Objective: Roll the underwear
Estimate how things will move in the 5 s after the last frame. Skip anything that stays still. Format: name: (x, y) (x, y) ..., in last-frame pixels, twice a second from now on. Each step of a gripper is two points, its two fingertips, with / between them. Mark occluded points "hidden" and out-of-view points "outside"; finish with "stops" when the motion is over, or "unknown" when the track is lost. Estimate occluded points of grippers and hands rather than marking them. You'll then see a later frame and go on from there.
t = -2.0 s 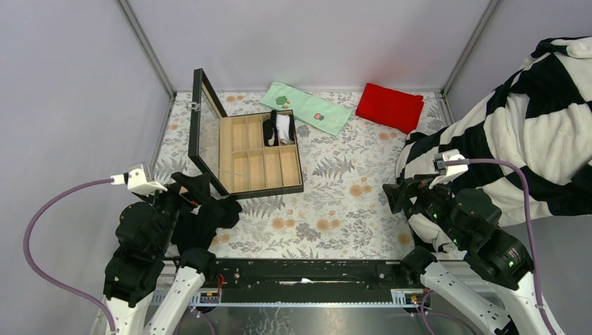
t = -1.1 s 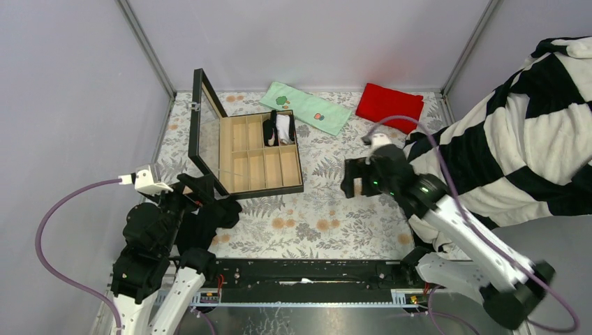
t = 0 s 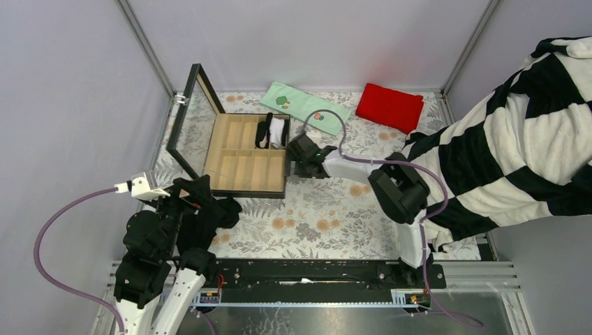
wooden divided box with glass lid: (228, 143) (186, 126) stops
black underwear: (216, 215) (214, 214) (214, 214) (213, 214) (230, 208) (276, 190) (305, 196) (307, 207) (305, 212) stops
robot's left gripper: (183, 182)/(208, 175) (182, 182)/(207, 175) (180, 182)/(205, 174) (180, 182)/(205, 174) (180, 182)/(205, 174) (180, 182)/(205, 173) (179, 182)/(204, 173) (184, 179)/(209, 171) (233, 180)/(255, 174) (264, 206)/(286, 204) (271, 202)/(283, 203)
robot's right gripper: (288, 174)/(311, 175) (228, 166)/(250, 167) (238, 192)/(259, 188) (203, 219)/(219, 213) (225, 213)/(225, 213) (276, 188)/(276, 188) (323, 176)/(324, 176) (289, 214)/(309, 201) (335, 188)/(358, 189) (335, 195)/(356, 196) (335, 195)/(357, 197)

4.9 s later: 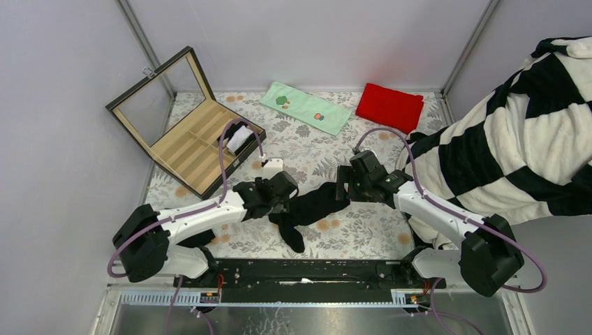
black underwear: (305, 212) (305, 212) (303, 208) (296, 193) (298, 214) (298, 214) (298, 214) (298, 214) (298, 214) (301, 201) (305, 184)
robot's left gripper: (270, 202)/(284, 202) (272, 206)/(272, 206) (271, 206)/(271, 206) (256, 181)/(256, 181) (257, 199)/(257, 199) (261, 192)/(261, 192) (262, 193)/(262, 193) (262, 194)/(262, 194) (262, 194)/(262, 194) (257, 178)/(257, 178) (256, 169)/(256, 169)
robot's right gripper: (335, 195)/(357, 197) (331, 184)/(347, 186) (331, 187)/(333, 187) (346, 160)/(346, 160) (362, 212)/(376, 218) (341, 186)/(361, 189) (321, 187)/(335, 187) (321, 188)/(331, 188) (326, 191)/(326, 191) (343, 157)/(343, 157) (358, 155)/(358, 155)

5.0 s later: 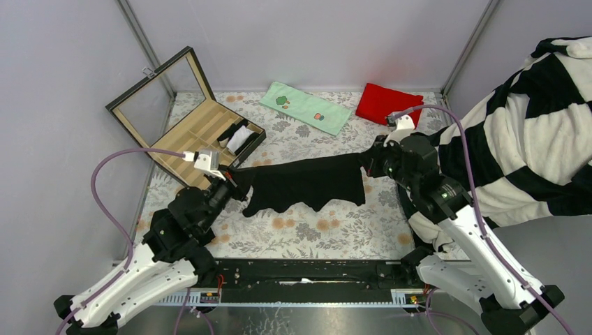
black underwear: (305, 182) (308, 194) (315, 208) (322, 211) (326, 206) (327, 205) (327, 205) (326, 205) (323, 205) (309, 200) (317, 203)
robot's left gripper: (257, 168)/(257, 168) (262, 173)/(262, 173) (269, 184)/(269, 184) (250, 166)/(268, 163) (249, 185)/(268, 180) (259, 206)/(275, 201) (260, 213)/(276, 209) (270, 213)/(277, 212) (268, 211)/(268, 211) (260, 187)/(260, 187) (288, 202)/(288, 202)
robot's right gripper: (358, 155)/(358, 155) (364, 167)/(364, 167) (368, 185)/(368, 185) (366, 172)/(373, 172) (332, 151)/(344, 152) (280, 172)/(293, 170) (283, 178)/(295, 176) (289, 176)/(291, 175) (290, 176)/(290, 176) (286, 158)/(286, 158) (305, 156)/(305, 156)

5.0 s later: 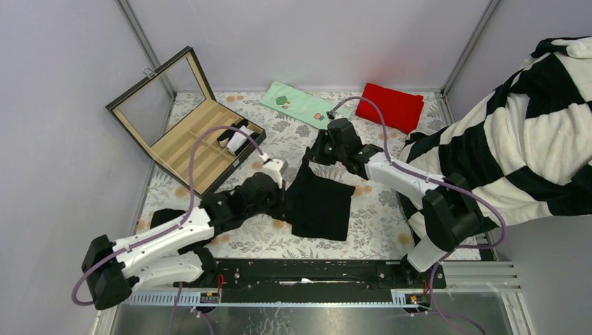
black underwear: (318, 204) (325, 206) (326, 210) (328, 212) (331, 213) stops
robot's left gripper: (291, 204)/(291, 204) (317, 224)/(317, 224) (335, 228)/(335, 228) (339, 228)/(339, 228) (346, 223)/(346, 223) (344, 224)/(355, 229) (308, 211)/(325, 215) (294, 219)/(313, 222) (307, 180)/(327, 183) stops
robot's right gripper: (306, 156)/(307, 156) (331, 171)/(331, 171) (343, 182)/(343, 182) (348, 184)/(348, 184) (349, 185)/(350, 185) (355, 186)/(362, 187) (358, 183)/(370, 184) (349, 187)/(359, 188) (358, 185)/(371, 188) (364, 212)/(369, 213) (360, 214)/(363, 215)

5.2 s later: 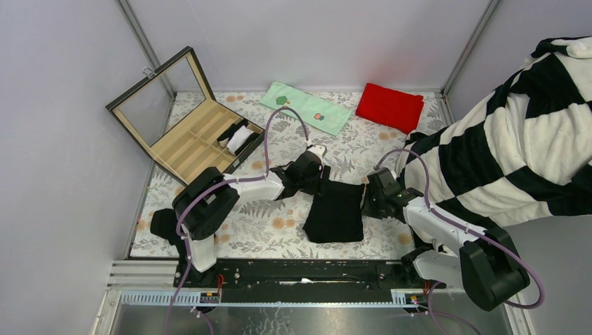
black underwear: (335, 213) (332, 210) (329, 207) (328, 206) (328, 206) (329, 206) (329, 206) (329, 206) (327, 206) (321, 205) (317, 204)
robot's left gripper: (310, 183)/(325, 187) (315, 184)/(320, 186) (311, 181)/(311, 181) (311, 182)/(311, 182) (311, 182)/(311, 182) (310, 182)/(312, 182) (303, 170)/(315, 172) (297, 222)/(312, 223) (297, 219)/(297, 219) (272, 197)/(287, 197) (306, 214)/(323, 223)
robot's right gripper: (361, 212)/(365, 213) (358, 209)/(362, 210) (361, 209)/(361, 209) (356, 197)/(356, 197) (347, 189)/(347, 189) (353, 180)/(353, 180) (352, 181)/(365, 183) (352, 188)/(367, 191) (354, 193)/(369, 196) (349, 195)/(365, 201) (348, 192)/(358, 200)

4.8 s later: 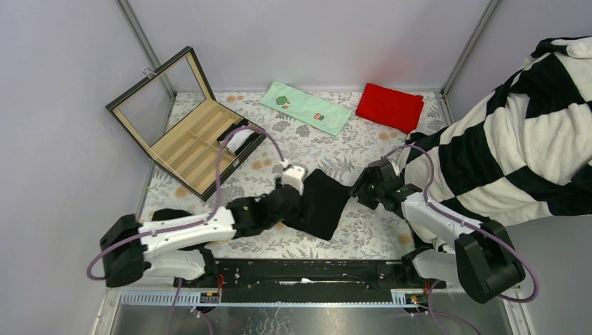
black underwear: (317, 204) (315, 205) (315, 205) (316, 205) (318, 205) (334, 211) (344, 215) (344, 216) (342, 217) (339, 217) (336, 217)
robot's left gripper: (296, 201)/(313, 207) (317, 222)/(333, 232) (323, 227)/(336, 237) (324, 225)/(331, 230) (323, 232)/(323, 232) (348, 238)/(348, 238) (346, 238)/(346, 238) (346, 240)/(346, 240) (345, 239)/(345, 239) (342, 232)/(342, 232) (341, 233)/(341, 233)
robot's right gripper: (348, 192)/(358, 199) (346, 192)/(353, 197) (348, 194)/(352, 197) (349, 195)/(352, 197) (354, 196)/(354, 196) (372, 195)/(372, 195) (374, 196)/(374, 196) (366, 209)/(377, 215) (362, 209)/(374, 218) (357, 210)/(368, 220) (361, 213)/(363, 216)

